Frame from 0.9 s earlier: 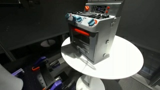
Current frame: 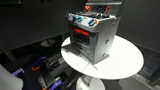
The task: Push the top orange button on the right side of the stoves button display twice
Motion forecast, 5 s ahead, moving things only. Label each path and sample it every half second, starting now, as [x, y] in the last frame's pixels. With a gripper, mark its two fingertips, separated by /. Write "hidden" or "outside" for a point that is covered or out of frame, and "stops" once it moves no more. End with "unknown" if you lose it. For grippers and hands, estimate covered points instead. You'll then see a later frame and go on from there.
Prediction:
black robot gripper: outside outside outside [92, 1]/[98, 1] [98, 4]/[104, 3] [103, 7]/[109, 8] [105, 7]/[111, 7] [107, 7]/[112, 7] stops

